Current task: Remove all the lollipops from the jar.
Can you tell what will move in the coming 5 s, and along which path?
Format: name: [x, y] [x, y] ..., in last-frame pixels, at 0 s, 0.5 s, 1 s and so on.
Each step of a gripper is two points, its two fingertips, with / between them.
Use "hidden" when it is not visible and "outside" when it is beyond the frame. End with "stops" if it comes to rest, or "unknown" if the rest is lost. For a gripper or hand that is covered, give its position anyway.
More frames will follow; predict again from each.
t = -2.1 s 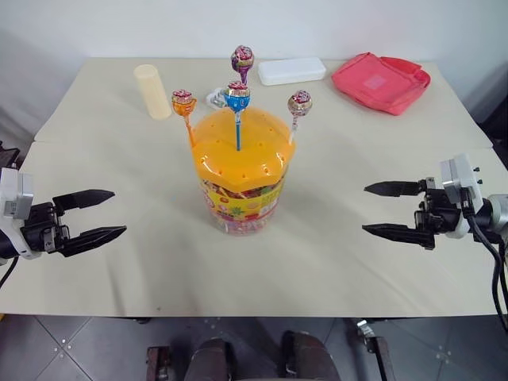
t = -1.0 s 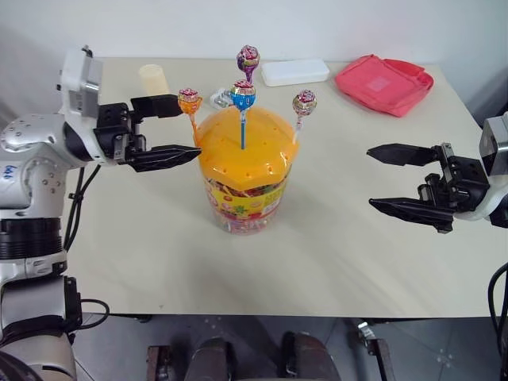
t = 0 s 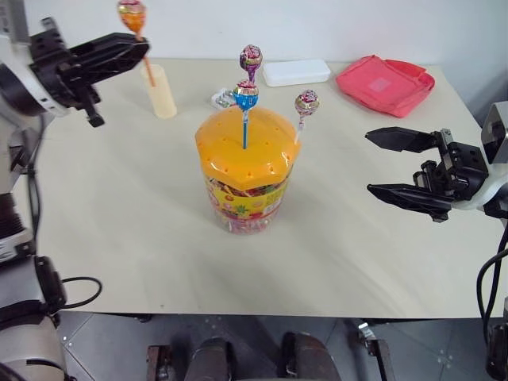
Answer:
orange lollipop: [138, 34] [83, 168] [97, 223] [99, 215] [99, 212] [96, 214] [93, 216] stops
pink and white lollipop: [305, 113] [301, 113] [301, 113] [301, 113] [297, 112] [293, 112] [290, 109] [311, 99] [383, 125] [376, 197] [374, 194]
blue lollipop: [245, 110] [242, 110] [242, 110] [242, 109] [237, 109] [233, 109] [230, 109] [234, 108] [237, 109] [234, 109] [231, 109]
purple lollipop: [251, 71] [246, 71] [248, 71] [247, 70] [243, 70] [238, 70] [234, 70] [235, 69] [238, 69] [234, 69] [230, 70]
left gripper: [146, 39]/[150, 46] [86, 166]/[89, 170] [92, 203]/[95, 207] [89, 153]/[96, 163] [124, 97]/[137, 141] [108, 118]/[113, 166] [94, 136]/[93, 187] [86, 135]/[87, 187] [80, 138]/[81, 185] [84, 139]/[86, 182] [89, 131]/[90, 174]
right gripper: [365, 136]/[367, 187] [348, 133]/[351, 181] [342, 132]/[345, 179] [348, 131]/[351, 179] [354, 129]/[356, 179] [319, 123]/[315, 154] [290, 115]/[284, 128] [308, 106]/[306, 110] [380, 137]/[378, 140] [379, 190]/[374, 197] [393, 156]/[375, 179]

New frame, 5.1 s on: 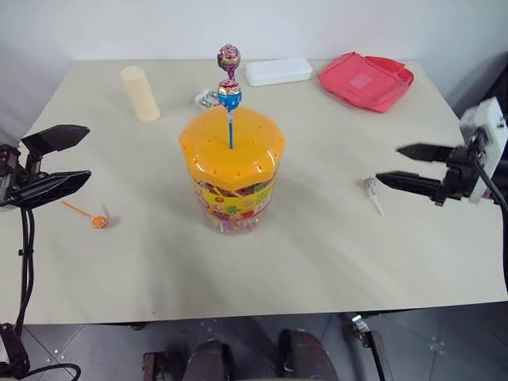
orange lollipop: [90, 217] [87, 218] [86, 219] [87, 218] [88, 218] [88, 218] [89, 218] [91, 217] [87, 219] [79, 224] [80, 224]
blue lollipop: [230, 110] [226, 110] [225, 111] [269, 27] [349, 94] [417, 183] [415, 196] [416, 199] [418, 199] hidden hidden
purple lollipop: [229, 71] [227, 70] [227, 70] [225, 70] [226, 70] [226, 70] [228, 71] [231, 70] [229, 71] [220, 56] [241, 55]
left gripper: [90, 129]/[91, 172] [92, 130]/[93, 173] [89, 132]/[92, 175] [91, 127]/[94, 171] [83, 127]/[83, 171] [73, 127]/[70, 172] [69, 122]/[63, 169] [77, 122]/[71, 168] [80, 126]/[75, 173] [73, 140]/[68, 190] [72, 141]/[66, 193]
right gripper: [395, 149]/[375, 175] [303, 122]/[293, 147] [214, 121]/[214, 137] [252, 30]/[250, 38] [337, 97]/[335, 102] [412, 190]/[409, 192] [413, 194]/[405, 200] [391, 138]/[368, 162] [258, 78]/[250, 110] [197, 59]/[192, 77] [212, 55]/[211, 61]

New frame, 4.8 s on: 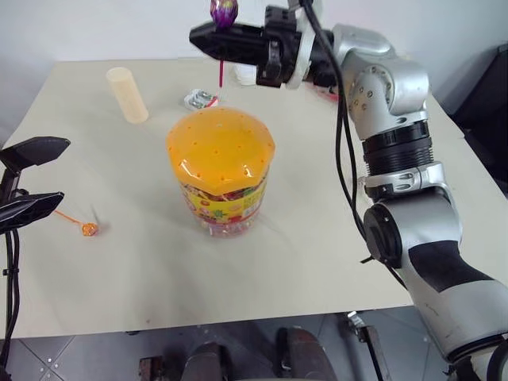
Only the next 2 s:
orange lollipop: [79, 224] [81, 223] [82, 223] [83, 222] [90, 217]
purple lollipop: [223, 33] [268, 90] [312, 147] [327, 157] [336, 157]
left gripper: [71, 142]/[64, 194] [74, 139]/[68, 190] [78, 137]/[72, 187] [79, 144]/[74, 193] [103, 190]/[110, 222]
right gripper: [190, 33]/[189, 38] [245, 89]/[243, 94] [300, 146]/[297, 151] [339, 164]/[322, 173] [319, 203]/[313, 227]

